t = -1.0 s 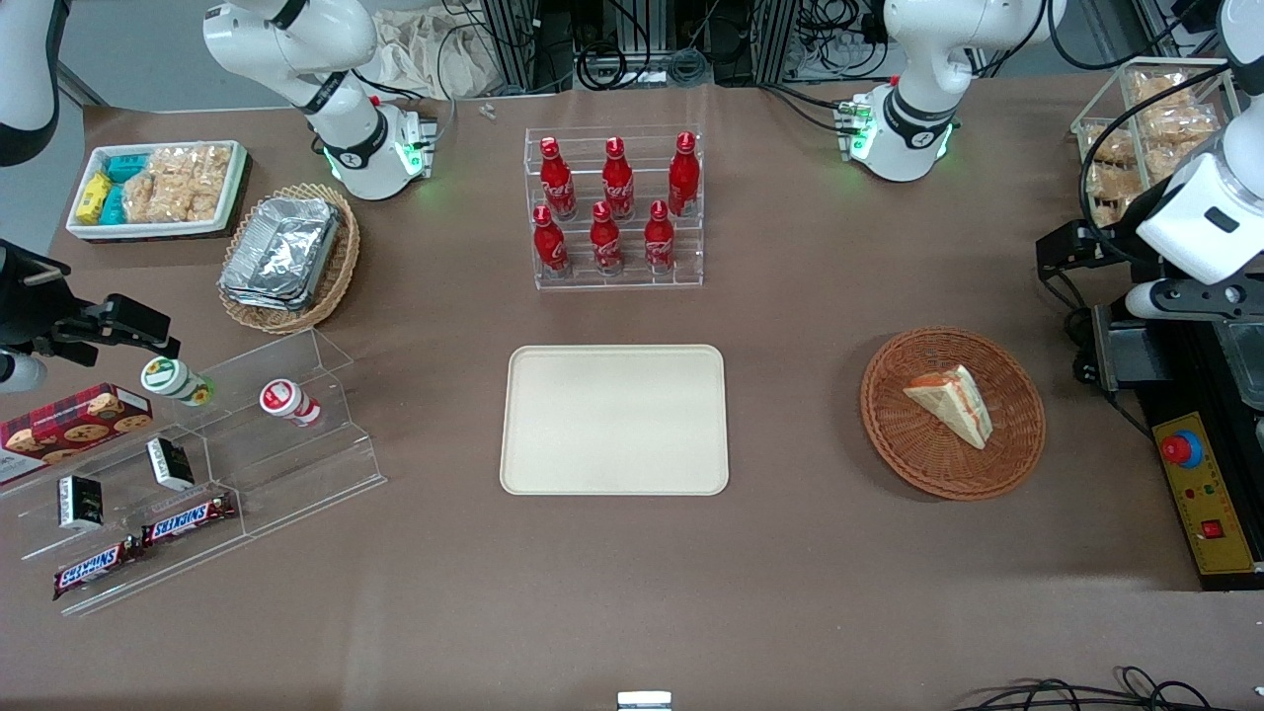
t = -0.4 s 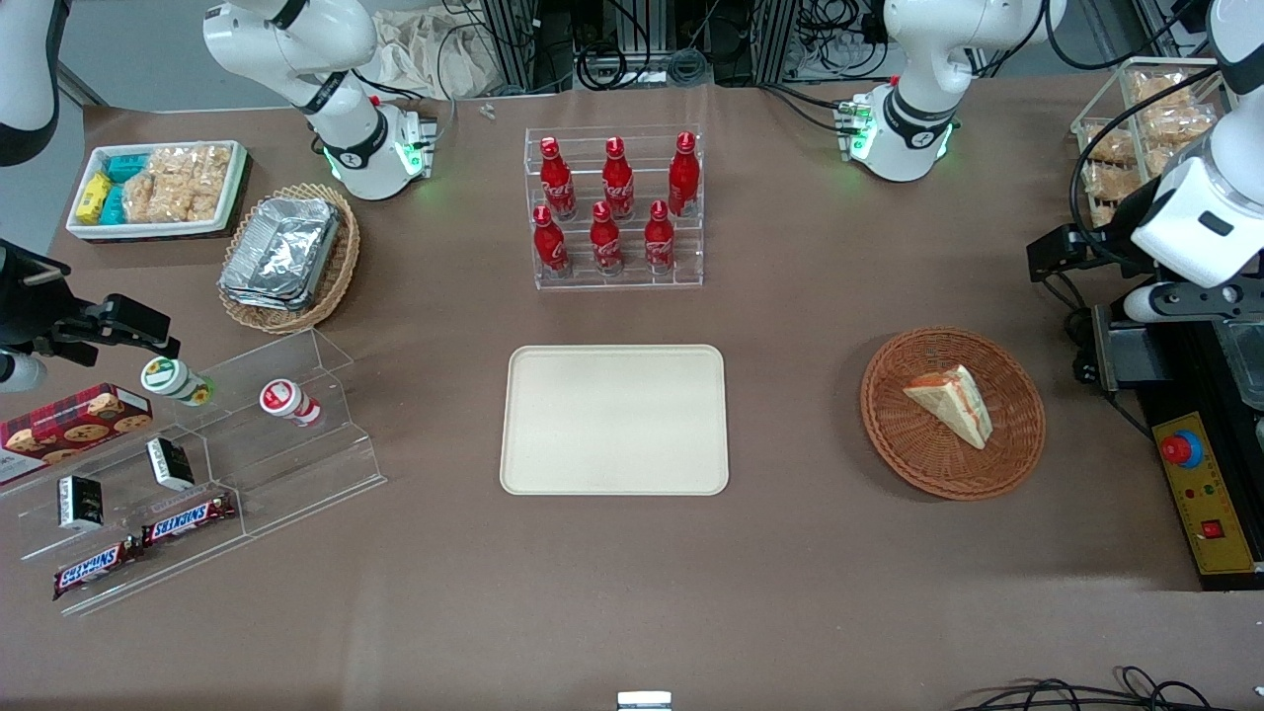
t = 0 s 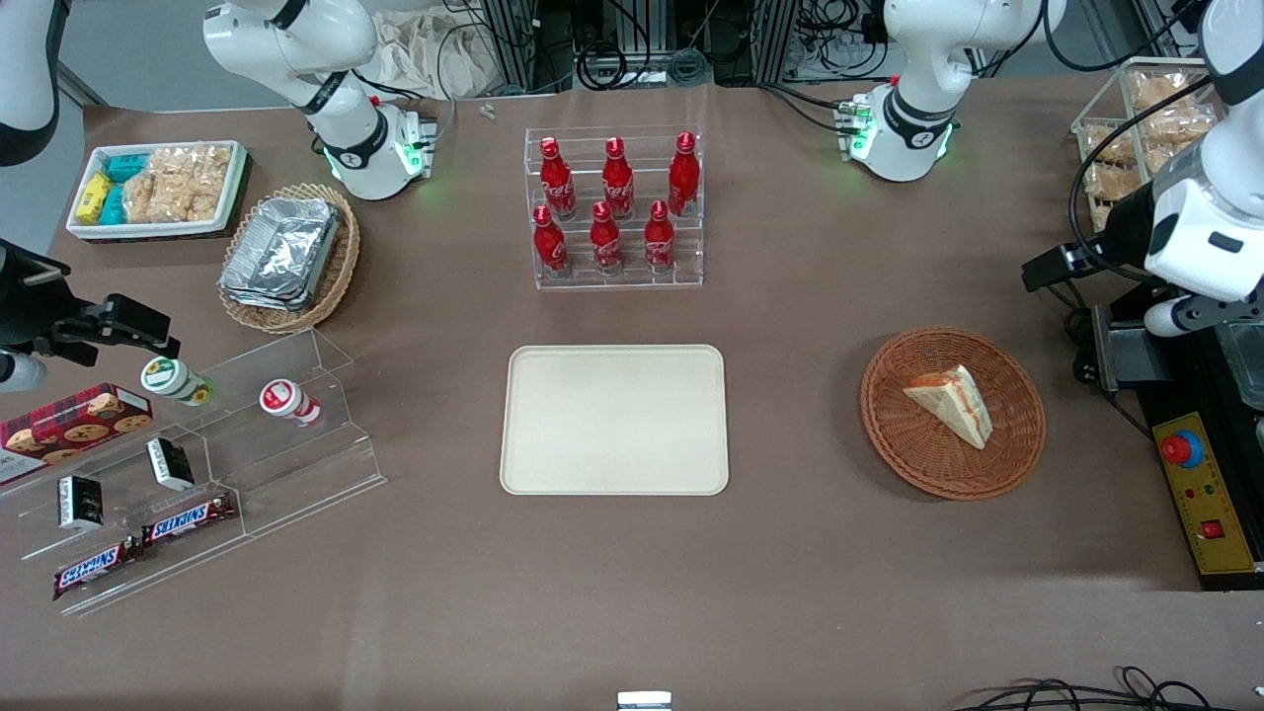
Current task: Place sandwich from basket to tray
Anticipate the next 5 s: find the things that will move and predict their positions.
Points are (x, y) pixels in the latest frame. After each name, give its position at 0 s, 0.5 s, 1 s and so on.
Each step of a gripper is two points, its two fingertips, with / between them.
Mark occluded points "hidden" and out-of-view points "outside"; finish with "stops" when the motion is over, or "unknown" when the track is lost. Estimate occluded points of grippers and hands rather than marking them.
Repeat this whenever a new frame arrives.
triangular sandwich: (952, 403) (952, 403) (952, 403) (952, 403) (952, 403) (952, 403) (968, 396) (973, 370) (918, 351) (810, 374) (730, 392)
gripper: (1032, 296)/(1105, 273) (1016, 336)/(1074, 300) (999, 369)/(1045, 330) (959, 399)/(996, 362) (944, 412)/(979, 377) (939, 408)/(962, 384) (953, 407)/(962, 398) (989, 350)/(998, 343) (914, 327)/(926, 324) (799, 341)/(811, 341) (718, 363)/(729, 363)

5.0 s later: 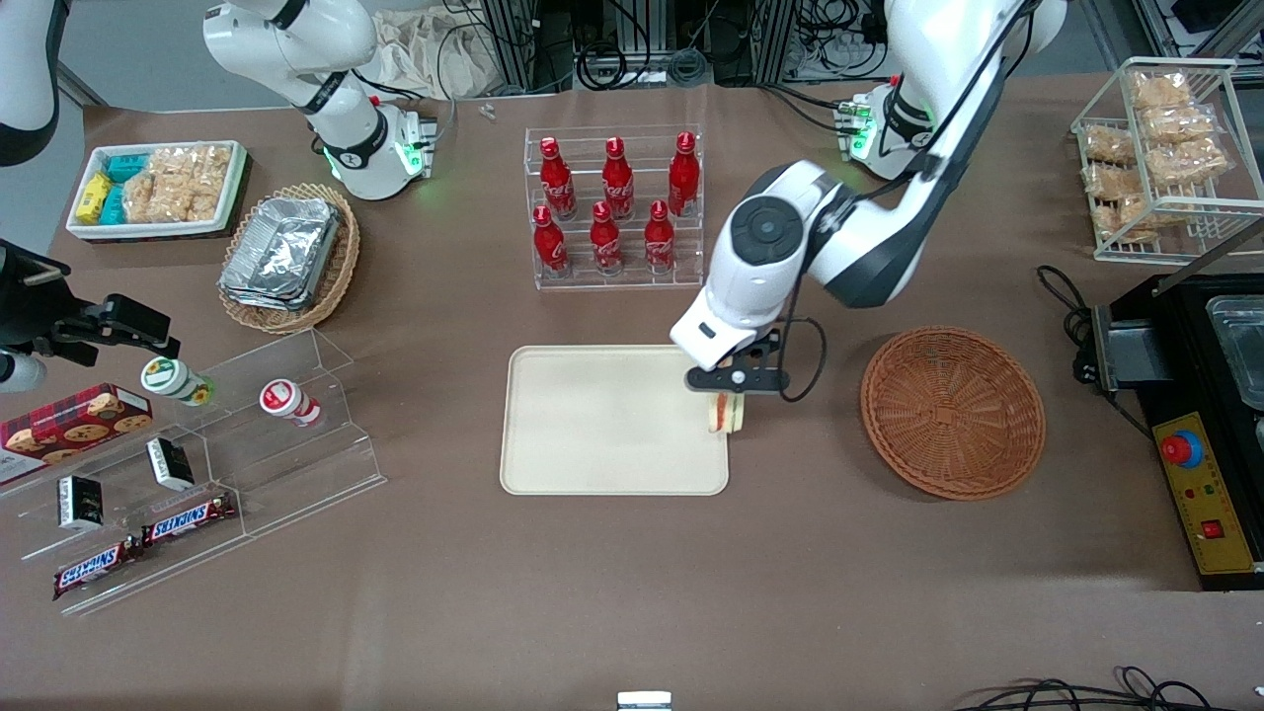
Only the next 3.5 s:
triangular sandwich: (725, 393) (699, 411) stops
gripper: (716, 366)/(727, 366) (690, 393)/(700, 393) (676, 396)/(708, 397) (687, 407)/(744, 403) (776, 369)/(845, 362) (903, 361)/(978, 356) (981, 324)/(1058, 318) (1005, 281)/(1082, 272)

